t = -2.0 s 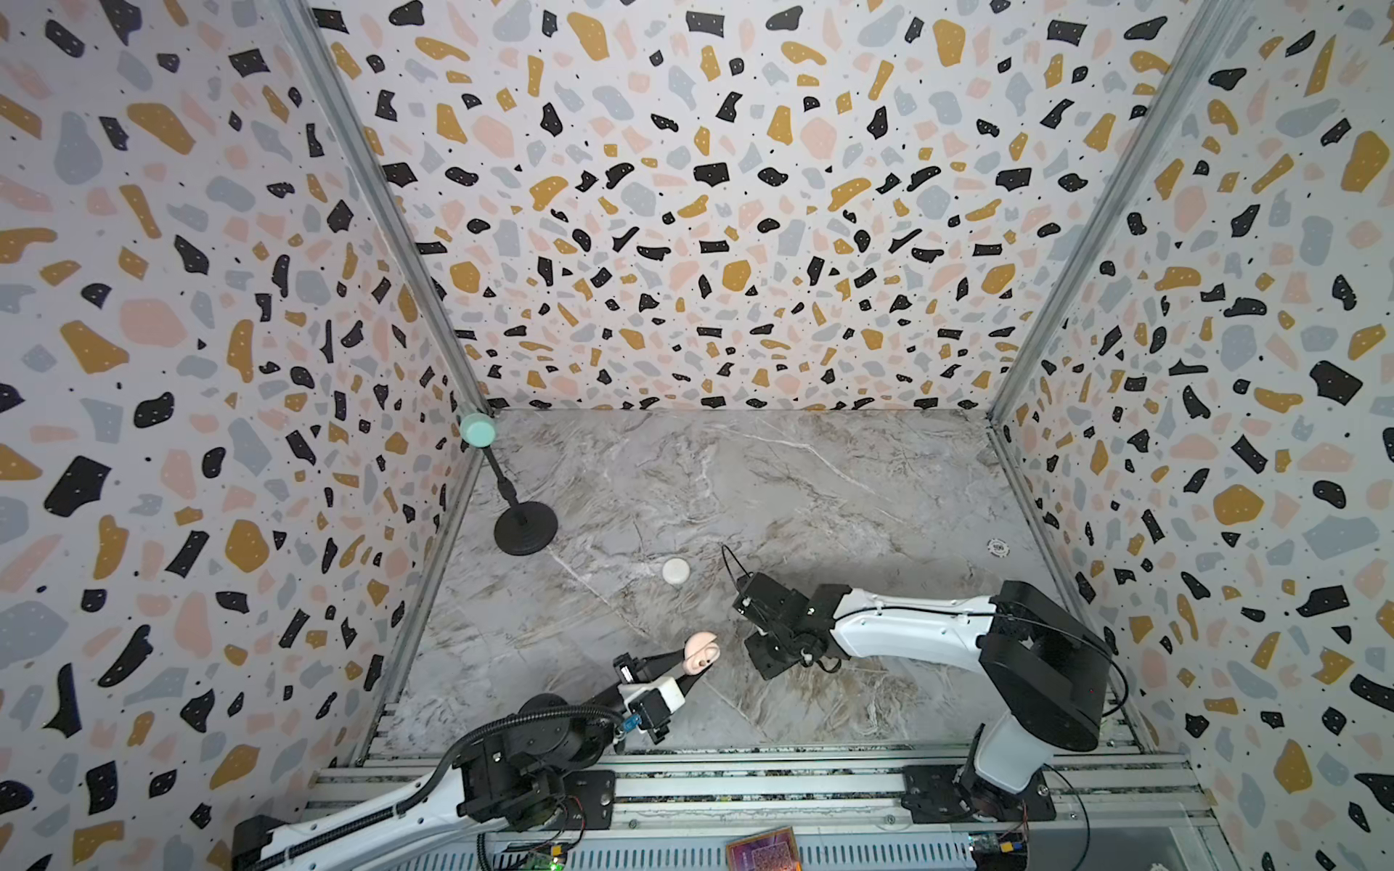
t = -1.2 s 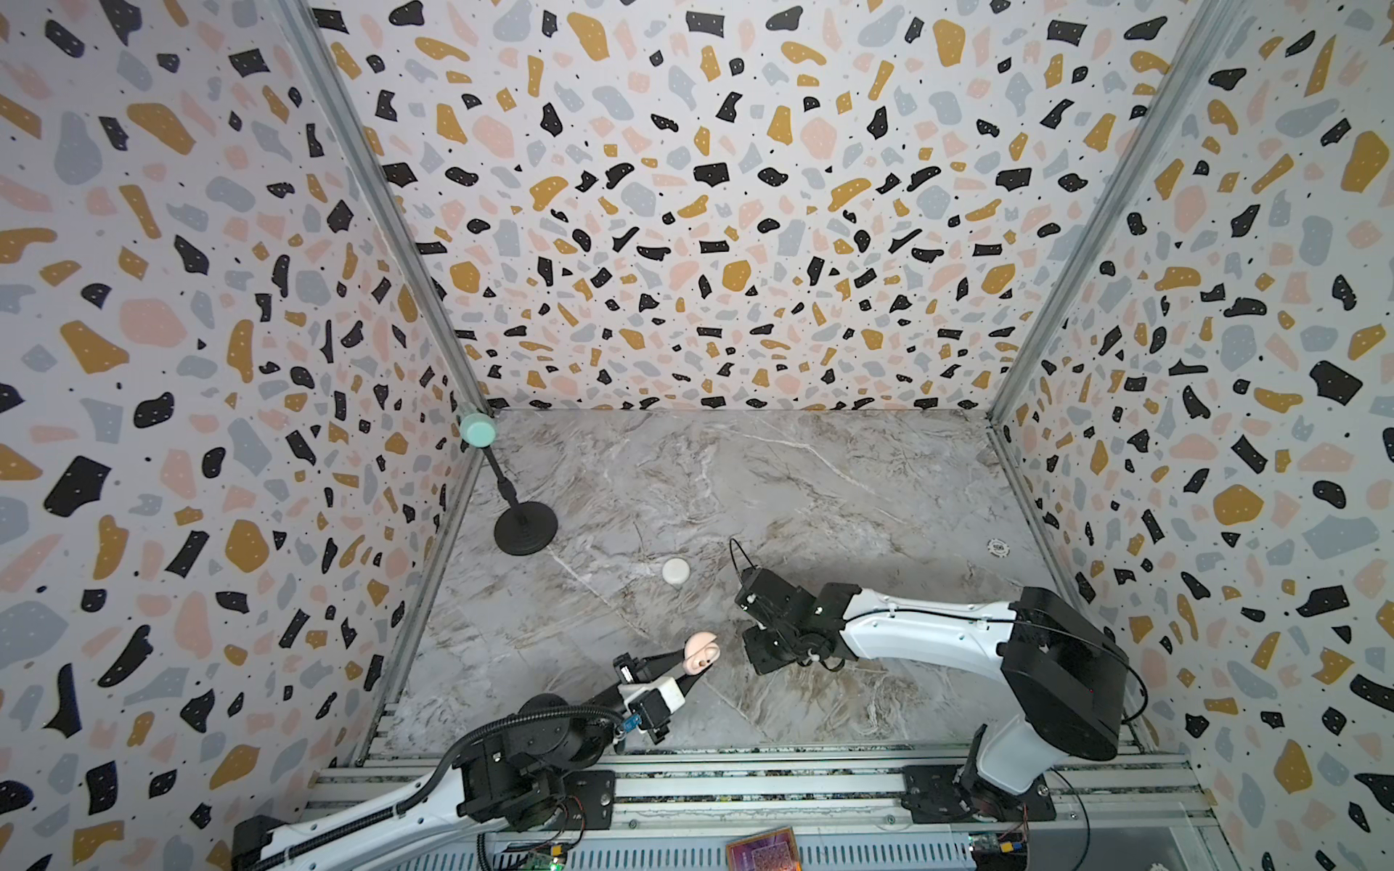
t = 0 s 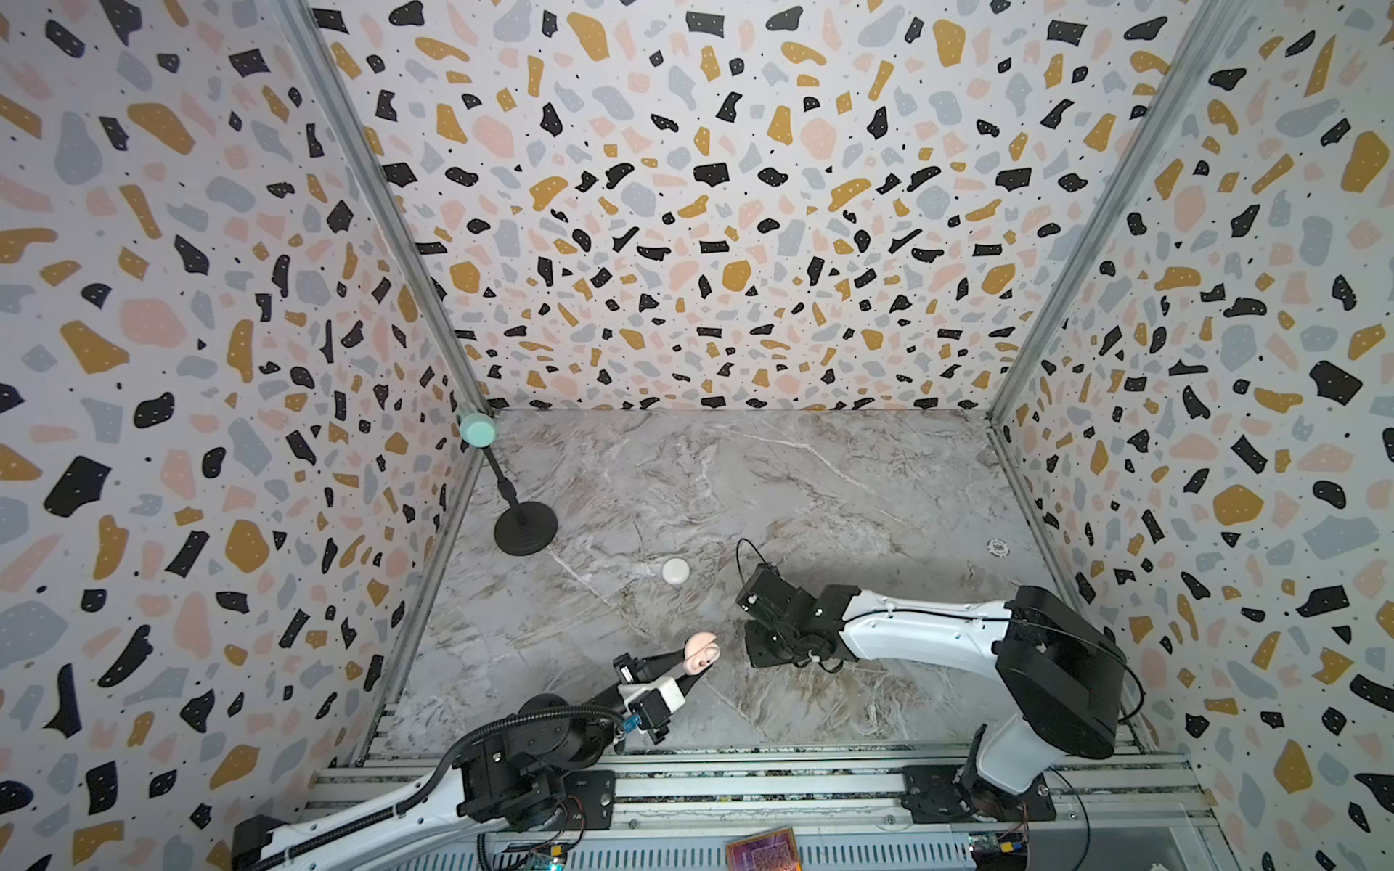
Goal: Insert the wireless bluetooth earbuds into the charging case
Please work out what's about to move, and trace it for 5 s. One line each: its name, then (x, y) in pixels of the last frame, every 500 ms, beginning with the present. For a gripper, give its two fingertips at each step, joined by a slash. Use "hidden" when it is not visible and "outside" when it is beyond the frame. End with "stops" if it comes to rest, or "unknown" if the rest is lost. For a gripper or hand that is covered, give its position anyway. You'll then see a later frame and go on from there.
pink earbud charging case: (701, 649) (701, 649) (701, 649) (701, 649) (701, 649) (694, 645) (672, 625) (640, 601) (629, 595) stops
robot's left gripper: (702, 647)/(711, 662) (702, 647)/(711, 662) (702, 647)/(711, 662) (702, 647)/(711, 662) (703, 647)/(711, 662) (697, 641)/(705, 656) (676, 620)/(687, 633) (646, 597)/(660, 608) (630, 588)/(644, 596) stops

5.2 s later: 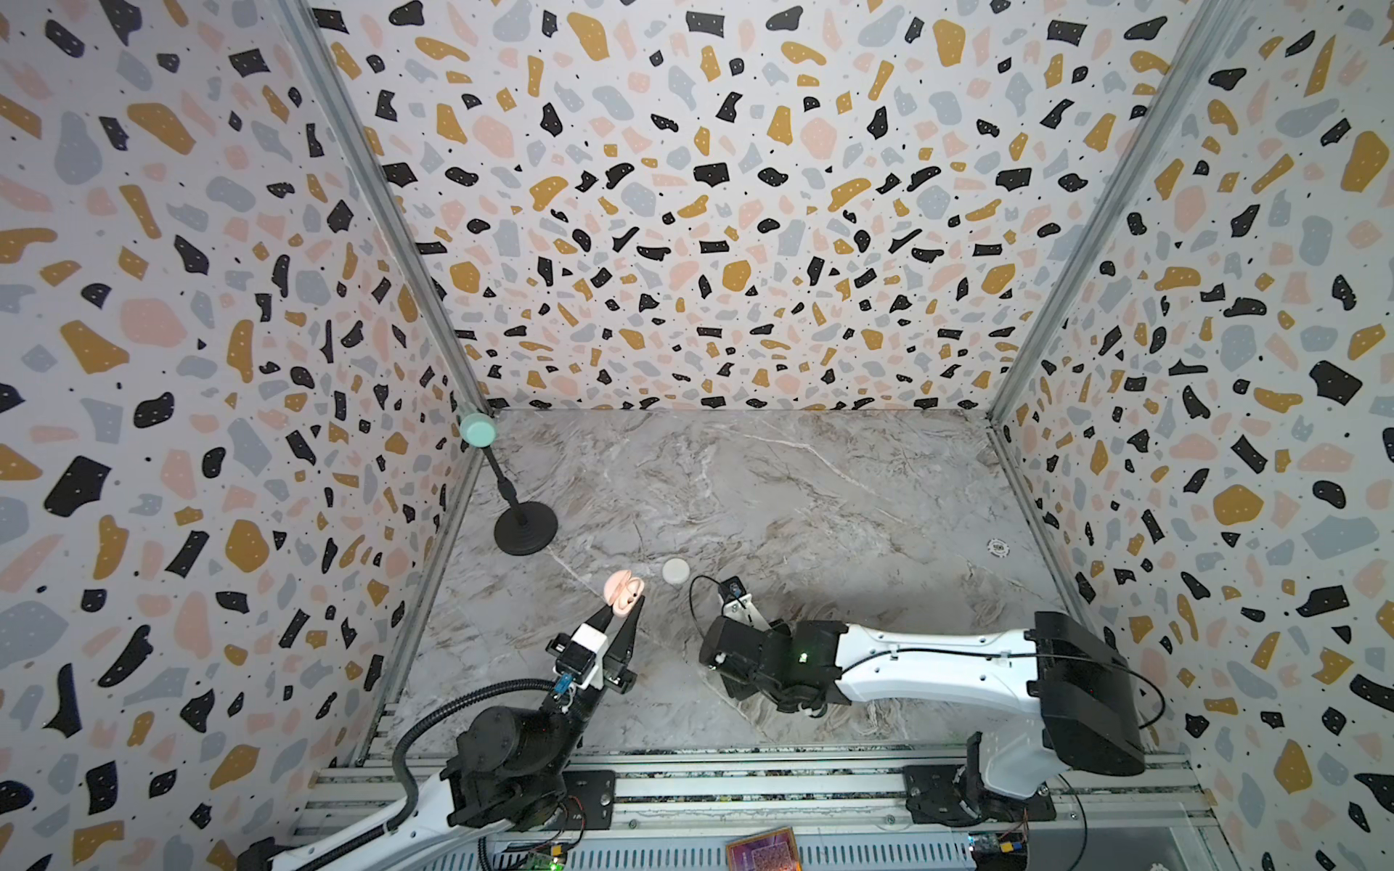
pink earbud charging case: (623, 590) (677, 629) (690, 646) stops
robot's left gripper: (629, 588)/(644, 596) (682, 624)/(692, 638) (697, 642)/(705, 657) stops
robot's right gripper: (718, 656)/(755, 641) (739, 632)/(782, 615) (739, 651)/(775, 633) (733, 654)/(761, 639) (740, 658)/(759, 647) (742, 655)/(754, 647) stops

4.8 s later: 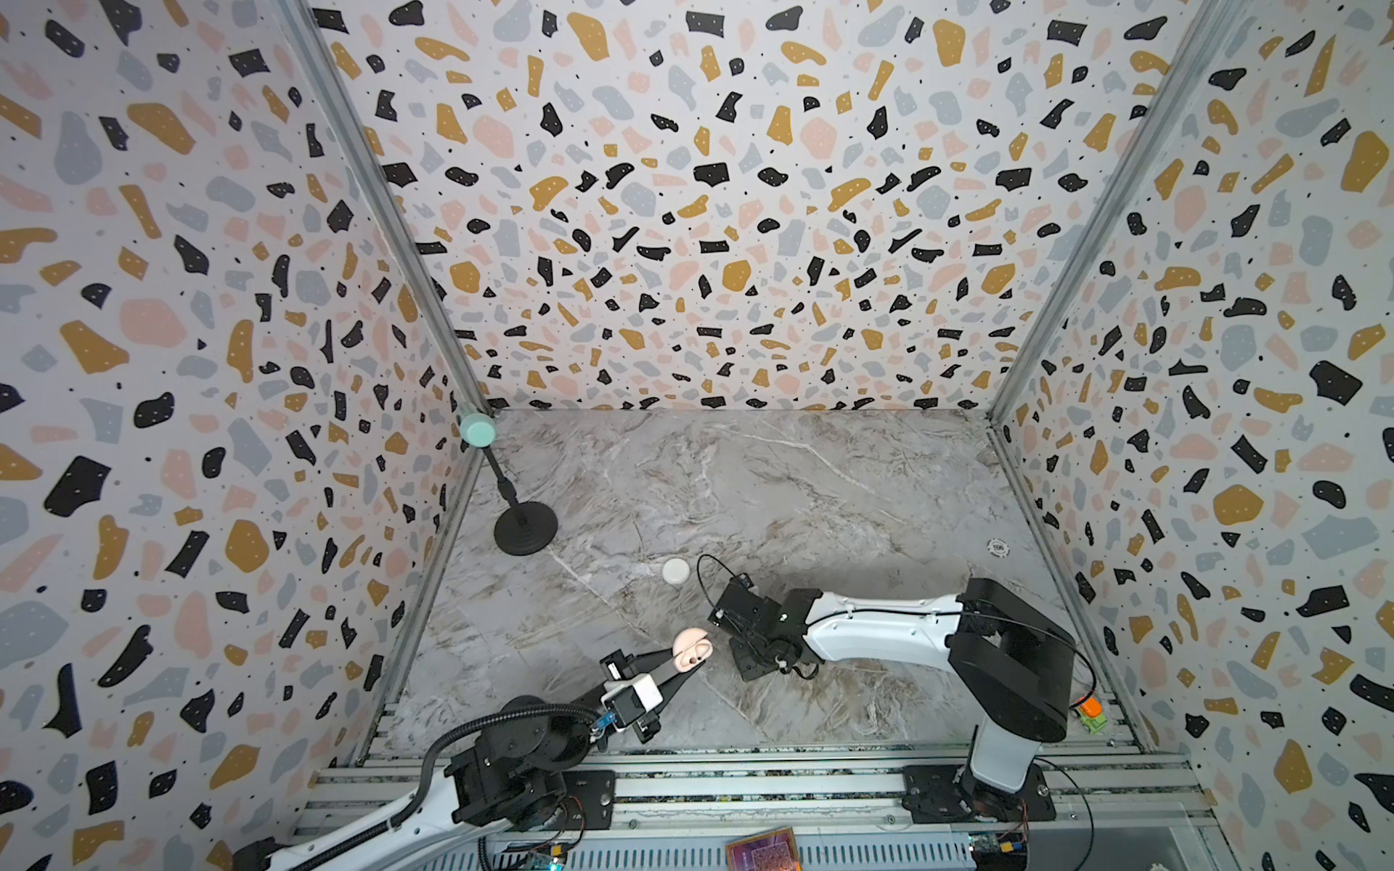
pink earbud charging case: (690, 649) (685, 633) (684, 619) (687, 616) (687, 618) (686, 617) (684, 616) (684, 615) (684, 614) (688, 618) (693, 623)
small pink earbud: hidden hidden hidden (716, 591) (692, 601) (680, 611) (677, 615) (676, 619) (675, 623) (682, 626) (688, 629)
robot's right gripper: (746, 654)/(754, 652) (748, 628)/(755, 626) (742, 593)/(750, 590) (712, 587)/(720, 583) (687, 599)/(695, 594) (679, 610)/(686, 604) (676, 613)/(683, 607) (674, 616)/(682, 611) (674, 619)/(683, 612) (674, 623)/(693, 608) (709, 596)/(747, 564)

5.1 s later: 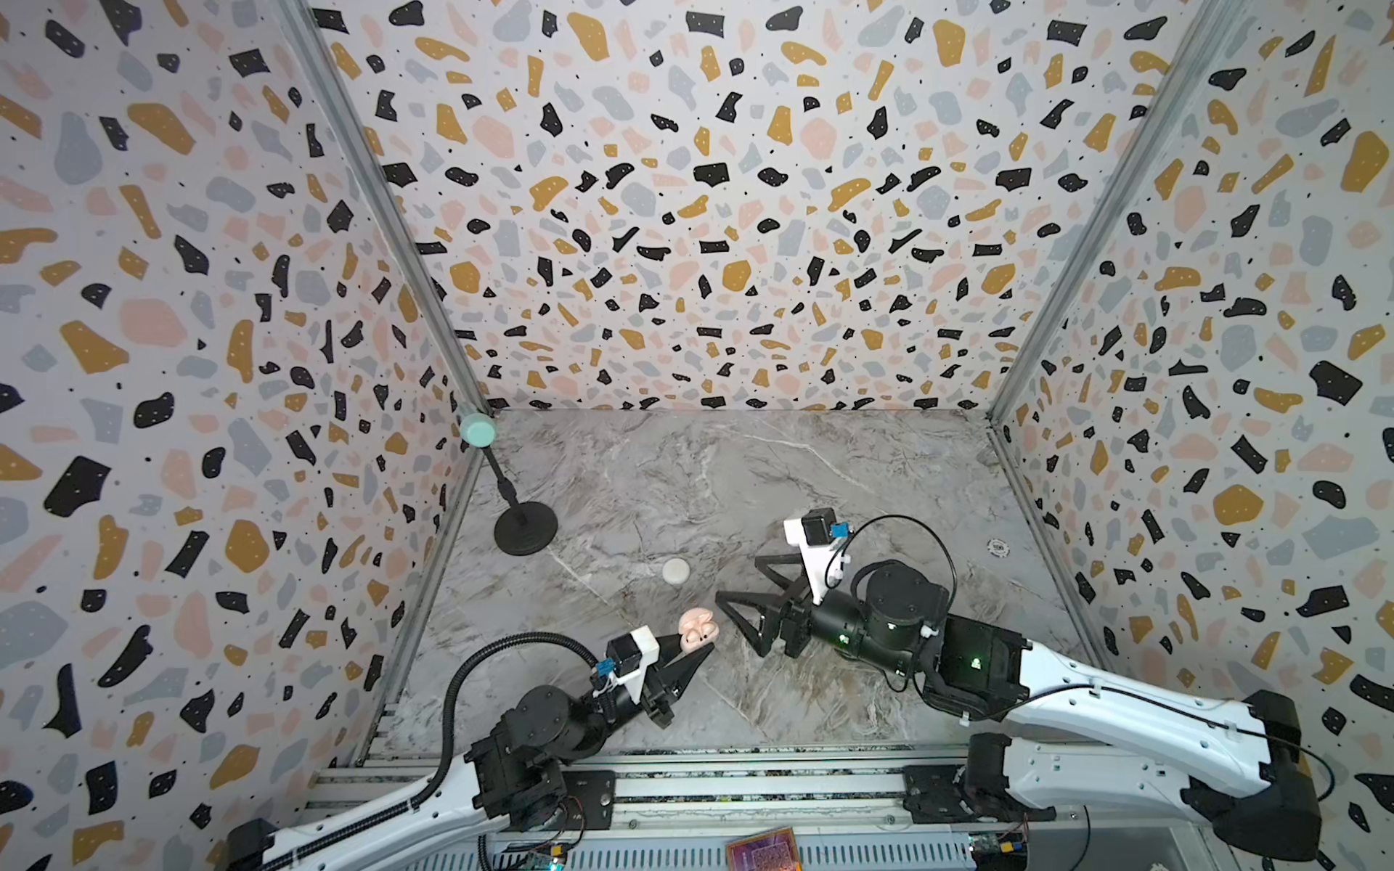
pink earbud charging case: (697, 627) (714, 640) (716, 645) (730, 614) (750, 602) (740, 594) hidden hidden hidden hidden hidden
robot's left gripper: (703, 630)/(712, 643) (721, 646)/(728, 661) (722, 647)/(729, 662) (733, 617)/(742, 627) (753, 609)/(764, 611) (740, 608)/(751, 607) (738, 583)/(749, 582) (734, 581)/(745, 580) (732, 580)/(745, 578) (728, 579)/(744, 577) (718, 583)/(740, 581)
robot's right gripper: (717, 595)/(752, 564) (694, 650)/(711, 614) (711, 675)/(715, 635) (777, 593)/(799, 567) (815, 575)/(850, 566) (813, 587)/(847, 578) stops

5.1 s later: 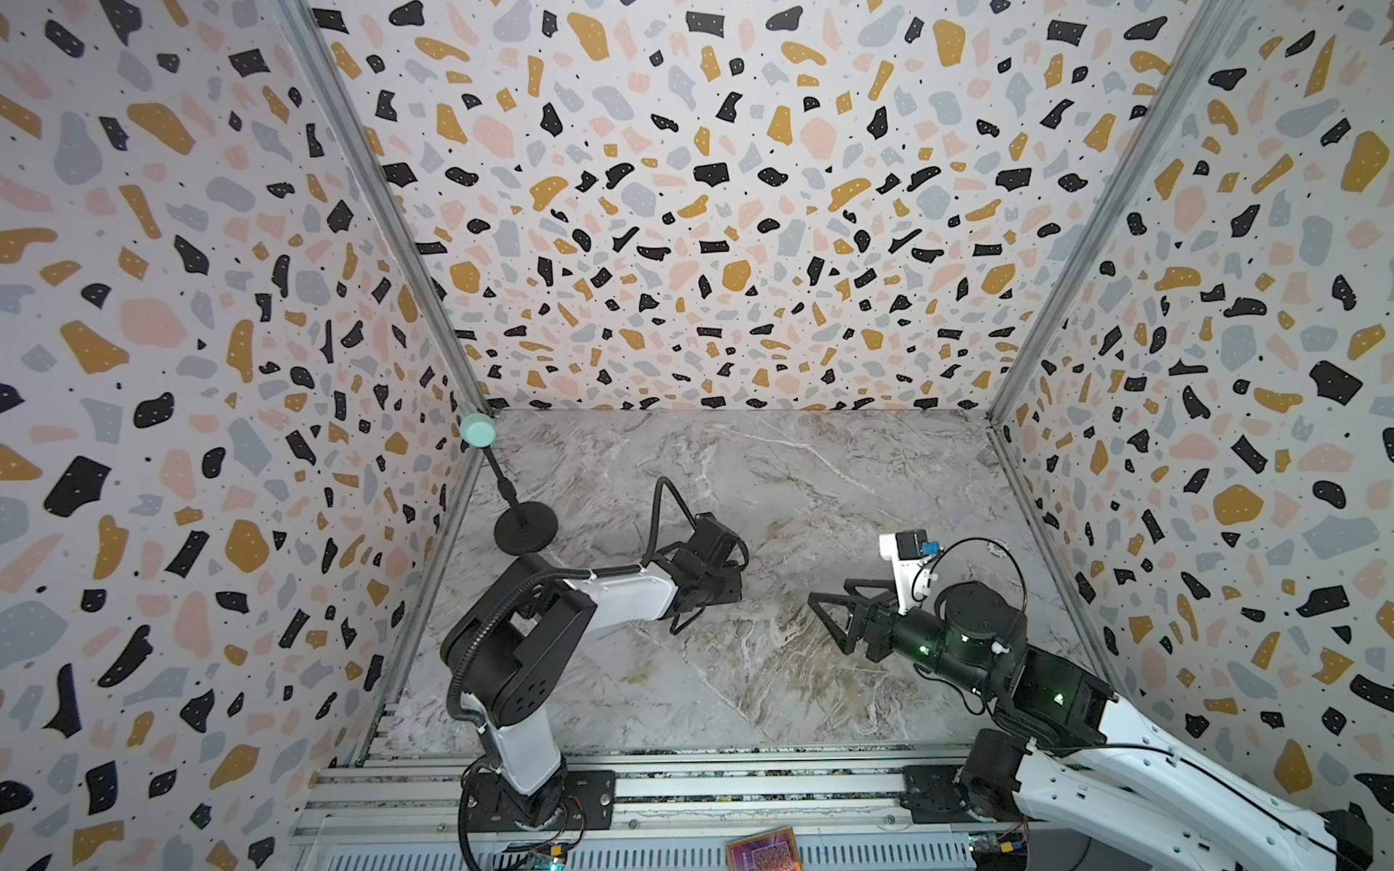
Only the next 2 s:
robot's left gripper: (716, 584)/(738, 582) (696, 518)/(747, 517) (537, 563)/(602, 550) (511, 560)/(570, 546) (513, 551)/(572, 537)
robot's right gripper: (812, 596)/(843, 584) (822, 585)/(864, 576) (937, 556)/(994, 573) (927, 541)/(982, 548) (915, 533)/(970, 536)

